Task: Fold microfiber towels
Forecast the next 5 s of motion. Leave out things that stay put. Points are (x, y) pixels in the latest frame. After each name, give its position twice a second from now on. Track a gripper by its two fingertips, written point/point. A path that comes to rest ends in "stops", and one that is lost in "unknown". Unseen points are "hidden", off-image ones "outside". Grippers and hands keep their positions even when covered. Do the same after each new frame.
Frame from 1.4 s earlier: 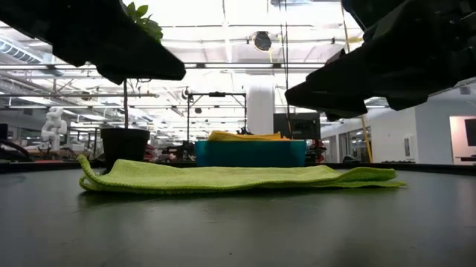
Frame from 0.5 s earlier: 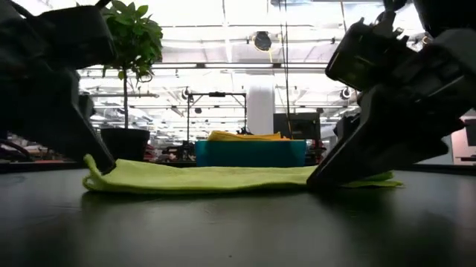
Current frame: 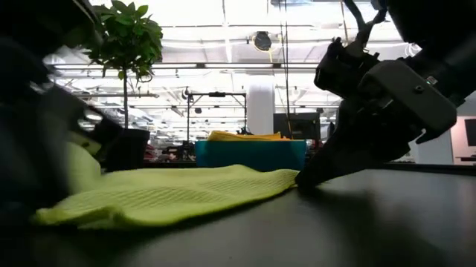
green microfiber towel: (168, 192) (158, 193) (147, 194) (141, 195) (141, 195) (141, 195) (141, 196) (141, 197) (141, 197) (141, 197) (146, 187)
left gripper: (51, 211)/(97, 160) (34, 181)/(75, 146) (17, 151)/(53, 132) (6, 122)/(45, 115) (2, 95)/(59, 95) (0, 112)/(39, 109) (0, 153)/(33, 128) (0, 189)/(50, 135) (0, 204)/(46, 152) (0, 204)/(26, 175) (51, 164)/(63, 144)
right gripper: (297, 183)/(300, 179) (299, 154)/(302, 153) (300, 124)/(303, 127) (302, 105)/(303, 112) (305, 101)/(301, 114) (303, 99)/(300, 113) (288, 83)/(283, 102) (264, 57)/(257, 85) (206, 112)/(212, 117) (126, 221)/(154, 182) (118, 230)/(144, 197)

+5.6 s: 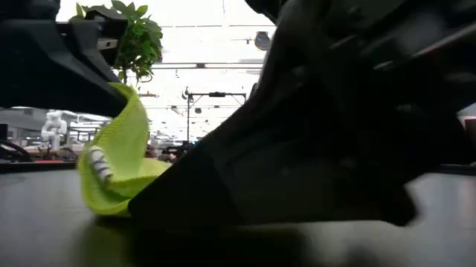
green microfiber towel: (152, 173) (193, 159) (205, 151) (201, 135) (197, 119) (193, 104) (211, 141) (212, 151) (200, 142) (189, 133) (194, 154)
left gripper: (126, 104)/(125, 90) (163, 83)/(156, 73) (170, 68)/(164, 61) (141, 45)/(138, 41) (112, 23)/(113, 20) (83, 0)/(87, 0) (158, 82)/(158, 79) (182, 105)/(182, 100) (174, 88)/(173, 83) (165, 71)/(165, 66) (171, 110)/(171, 106)
right gripper: (130, 209)/(147, 200) (124, 176)/(150, 167) (126, 128)/(154, 122) (173, 89)/(194, 84) (220, 49)/(233, 45) (268, 10)/(273, 7) (269, 97)/(273, 94) (269, 117)/(273, 113) (268, 92)/(272, 88) (267, 67)/(271, 63) (274, 117)/(278, 113)

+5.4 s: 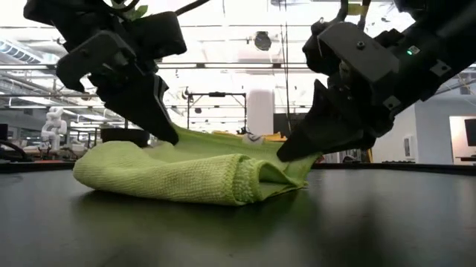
green microfiber towel: (198, 171) (175, 166) (163, 171) stops
left gripper: (176, 142)/(176, 137) (158, 95)/(161, 90) (149, 70)/(153, 66) (148, 86)/(152, 82) (133, 117)/(137, 114) (124, 141)/(129, 138) (134, 148)/(139, 144) (145, 155)/(149, 150) (148, 157)/(152, 153) (142, 152)/(146, 148) (144, 141)/(147, 138)
right gripper: (280, 156)/(283, 153) (279, 91)/(282, 101) (276, 60)/(280, 77) (269, 91)/(275, 104) (263, 100)/(269, 113) (251, 107)/(259, 120) (251, 111)/(258, 122) (250, 114)/(258, 125) (250, 115)/(258, 126) (249, 112)/(257, 124) (243, 111)/(251, 124)

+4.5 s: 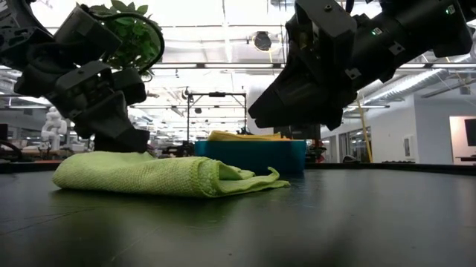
green microfiber towel: (164, 175) (162, 173) (159, 165) (157, 158) (156, 158) (158, 152) (160, 138) (157, 150) (169, 162) (176, 169) (180, 173)
left gripper: (142, 152)/(146, 148) (144, 141)/(147, 138) (139, 114)/(144, 111) (126, 101)/(131, 97) (124, 100)/(130, 96) (120, 92)/(125, 88) (108, 70)/(111, 67) (122, 87)/(125, 84) (145, 121)/(149, 118) (147, 130)/(152, 123) (134, 110)/(143, 94)
right gripper: (249, 112)/(257, 124) (243, 111)/(251, 124) (217, 115)/(232, 126) (195, 134)/(216, 138) (208, 155)/(220, 151) (216, 134)/(221, 130) (212, 73)/(217, 69) (218, 100)/(224, 96) (233, 139)/(238, 135) (241, 139)/(247, 138) (240, 115)/(248, 122)

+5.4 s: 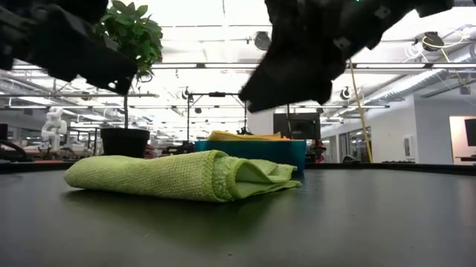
green microfiber towel: (183, 177) (183, 177) (183, 177) (183, 176) (184, 176) (185, 176) (186, 176) (185, 177) (185, 177) (183, 161) (181, 142)
left gripper: (123, 93)/(135, 71) (133, 136)/(161, 100) (143, 178)/(186, 129) (153, 211)/(206, 152) (162, 206)/(205, 151) (172, 201)/(203, 149) (177, 198)/(199, 150) (168, 199)/(186, 157) (167, 197)/(175, 167) (173, 157)/(173, 136) (181, 113)/(181, 95)
right gripper: (240, 96)/(249, 109) (238, 75)/(244, 94) (237, 54)/(239, 80) (235, 38)/(234, 68) (234, 38)/(234, 68) (233, 38)/(234, 68) (233, 39)/(234, 68) (233, 40)/(234, 68) (233, 60)/(234, 83) (257, 114)/(250, 117) (294, 187)/(269, 167)

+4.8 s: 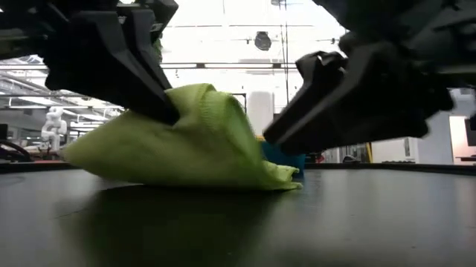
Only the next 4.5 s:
green microfiber towel: (182, 145) (179, 144) (179, 143) (188, 129) (203, 109) (217, 90) (233, 83) (247, 89) (251, 110) (251, 118)
left gripper: (176, 120)/(176, 100) (178, 116)/(178, 97) (183, 113)/(183, 93) (191, 97)/(190, 80) (196, 75)/(197, 64) (202, 53)/(203, 47) (214, 52)/(216, 49) (227, 68)/(228, 64) (231, 92)/(232, 88) (229, 101)/(232, 93)
right gripper: (281, 148)/(265, 136) (272, 179)/(253, 150) (258, 179)/(246, 141) (259, 159)/(252, 127) (260, 121)/(258, 100) (261, 83)/(263, 74) (266, 71)/(269, 67) (270, 78)/(273, 74) (271, 94)/(274, 91) (268, 99)/(275, 97)

